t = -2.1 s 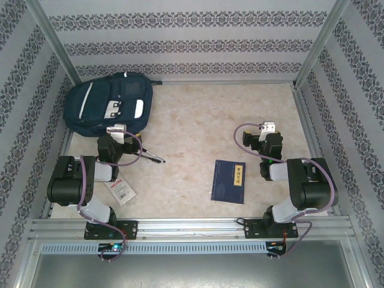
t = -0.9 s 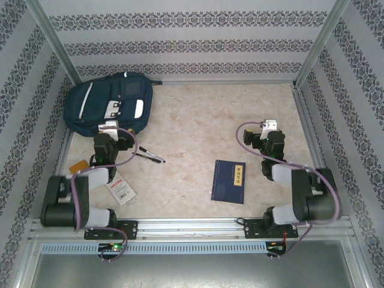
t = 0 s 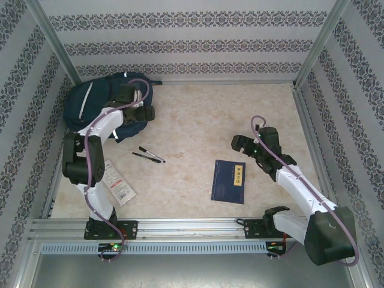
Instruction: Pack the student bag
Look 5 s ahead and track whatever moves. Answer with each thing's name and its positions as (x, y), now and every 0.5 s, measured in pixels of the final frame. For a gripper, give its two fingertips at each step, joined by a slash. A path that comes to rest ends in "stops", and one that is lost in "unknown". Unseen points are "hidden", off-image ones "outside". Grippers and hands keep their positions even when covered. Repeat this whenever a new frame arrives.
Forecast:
navy blue backpack: (109, 105) (109, 105) (111, 106) (112, 106) (112, 106) (125, 104) (171, 97) (209, 108) (214, 115) stops
robot's left gripper: (131, 116)/(150, 115) (143, 115)/(145, 115) (182, 103)/(182, 103) (157, 96)/(176, 104) (142, 109)/(159, 116) (147, 113)/(149, 114) (192, 103)/(194, 104) (227, 120)/(239, 129) (190, 109)/(209, 117) (131, 141)/(153, 142) (130, 159)/(151, 160)
robot's right gripper: (236, 140)/(254, 146) (233, 142)/(247, 146) (232, 137)/(247, 142) (232, 140)/(247, 145) (232, 141)/(247, 146) (230, 143)/(245, 148) (236, 141)/(250, 149) (256, 140)/(269, 153) (225, 130)/(240, 140) (198, 113)/(211, 122) (193, 113)/(202, 120)

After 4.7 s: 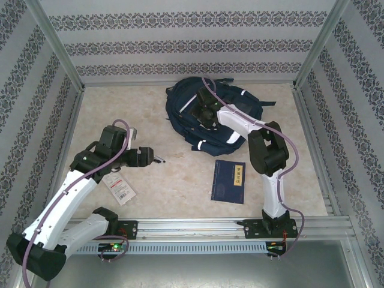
navy blue backpack: (214, 115) (214, 115) (214, 114) (207, 120) (203, 126) (206, 128) (206, 125) (206, 121) (206, 119) (207, 122) (210, 126)
robot's left gripper: (130, 154)/(150, 154) (131, 160)/(151, 160) (133, 160)/(153, 159) (137, 161)/(157, 159) (145, 150)/(163, 145) (149, 143)/(168, 139) (152, 136)/(170, 132) (157, 137)/(169, 134) (166, 136)/(166, 136) (186, 143)/(187, 142) (189, 161)/(200, 158)
robot's right gripper: (194, 114)/(203, 121) (192, 114)/(201, 122) (198, 117)/(201, 121) (198, 120)/(198, 120) (208, 129)/(210, 129) (225, 137)/(236, 140) (231, 150)/(241, 158) (236, 140)/(236, 140) (239, 120)/(239, 120) (240, 111)/(241, 112) (240, 120)/(247, 126)

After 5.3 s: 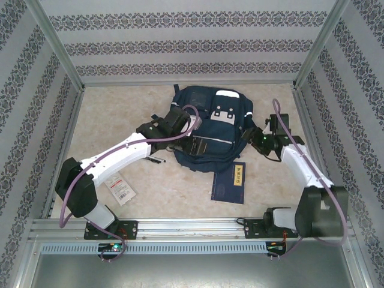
robot's left gripper: (193, 144)/(203, 148) (204, 136)/(212, 148) (208, 135)/(212, 153) (215, 144)/(215, 144) (221, 120)/(221, 120) (218, 121)/(218, 121) stops
robot's right gripper: (244, 137)/(252, 144) (243, 153)/(250, 160) (244, 155)/(251, 162) (241, 157)/(248, 163) (235, 158)/(242, 161) (239, 146)/(246, 147) (242, 139)/(249, 141) (244, 135)/(250, 136) (241, 140)/(246, 142) (244, 143)/(244, 143) (232, 150)/(232, 150)

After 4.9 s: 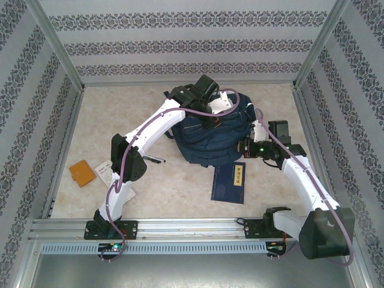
robot's left gripper: (217, 122)/(217, 123) (216, 123)/(216, 124) (219, 123)/(219, 123) (217, 123)/(217, 123) (214, 122)/(214, 123) (212, 122)/(213, 122) (209, 124)/(209, 124) (210, 121)/(210, 122) (209, 120)/(209, 121) (209, 120)/(209, 121) (208, 126)/(208, 126)
robot's right gripper: (238, 147)/(238, 147) (205, 159)/(206, 159) (225, 159)/(232, 160) (247, 144)/(254, 147) (241, 140)/(247, 137) (236, 142)/(241, 136) (242, 148)/(247, 139) (239, 150)/(242, 142) (237, 151)/(241, 143) (240, 146)/(240, 145) (249, 139)/(249, 139)

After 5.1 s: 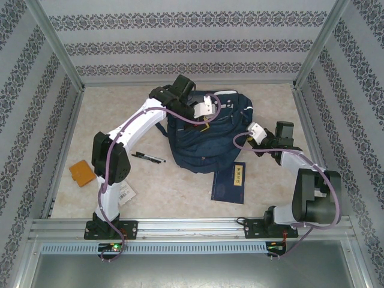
navy blue backpack: (208, 130) (208, 132) (208, 131) (208, 132) (208, 128) (208, 125) (209, 121) stops
robot's left gripper: (208, 127)/(208, 127) (207, 128)/(207, 129) (207, 127)/(207, 127) (209, 121)/(209, 121) (209, 122)/(209, 122) (210, 121)/(210, 121) (210, 115)/(210, 116) (196, 110)/(203, 112) (187, 144)/(195, 145) (192, 144)/(198, 146) (197, 143)/(197, 143)
robot's right gripper: (249, 138)/(249, 138) (250, 135)/(250, 135) (254, 129)/(256, 128) (256, 127)/(264, 122) (245, 136)/(252, 138) (215, 143)/(220, 153) (212, 132)/(213, 136) (205, 130)/(205, 130) (200, 132)/(200, 133) stops

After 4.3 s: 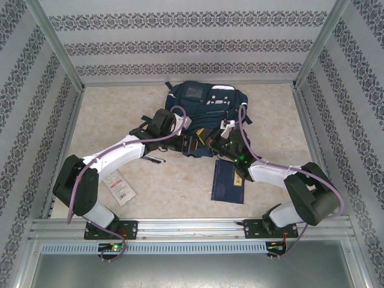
navy blue backpack: (208, 119) (208, 120) (208, 121) (210, 122) (212, 124) stops
robot's left gripper: (190, 145)/(197, 146) (197, 143)/(197, 143) (187, 143)/(187, 143) (186, 141)/(186, 141) (200, 145)/(200, 145) (199, 150)/(199, 150) (194, 148)/(194, 148) (187, 134)/(191, 135) (196, 154)/(201, 152) stops
robot's right gripper: (197, 132)/(197, 133) (196, 131)/(196, 131) (206, 135)/(206, 135) (220, 140)/(222, 143) (216, 148)/(224, 144) (213, 162)/(215, 145) (212, 154)/(212, 153) (217, 153)/(217, 153) (214, 154)/(214, 154) (211, 157)/(211, 157) (210, 158)/(210, 157)

